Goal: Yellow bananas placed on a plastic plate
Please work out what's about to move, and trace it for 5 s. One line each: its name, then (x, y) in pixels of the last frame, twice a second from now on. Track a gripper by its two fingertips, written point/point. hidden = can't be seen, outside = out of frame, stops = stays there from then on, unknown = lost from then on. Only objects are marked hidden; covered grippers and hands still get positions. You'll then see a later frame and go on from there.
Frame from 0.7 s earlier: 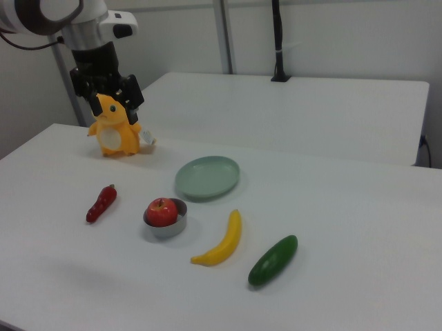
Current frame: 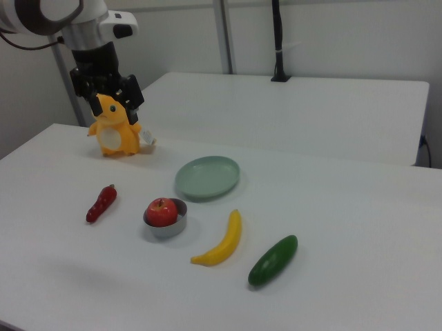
yellow banana: (225, 245) (225, 245) (225, 245) (225, 245) (225, 245) (225, 245) (225, 245) (225, 245) (227, 244) (230, 243) (229, 215)
gripper: (134, 122)/(102, 115) (135, 124)/(103, 117) (142, 130)/(108, 124) (168, 143)/(134, 136) (205, 162)/(173, 155) (226, 202)/(196, 195) (237, 225)/(207, 217) (251, 240)/(221, 232) (243, 247)/(229, 243) (241, 246)/(231, 243) (242, 226)/(232, 223)

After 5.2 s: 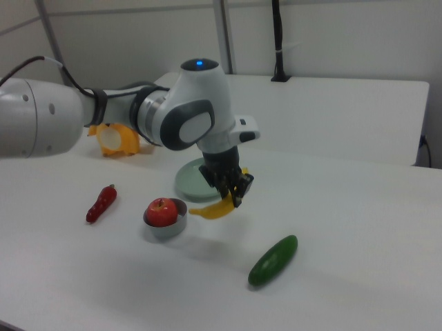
yellow banana: (228, 201) (206, 173) (205, 171) (206, 171) (206, 172) (205, 178) stops
gripper: (239, 207)/(229, 204) (216, 179)/(210, 173) (200, 170)/(197, 164) (209, 174)/(205, 168) (208, 181)/(205, 174) (211, 186)/(201, 168) (209, 173)/(199, 154) (177, 150)/(168, 133) (132, 134)/(121, 117) (115, 138)/(89, 125) (146, 124)/(111, 121)

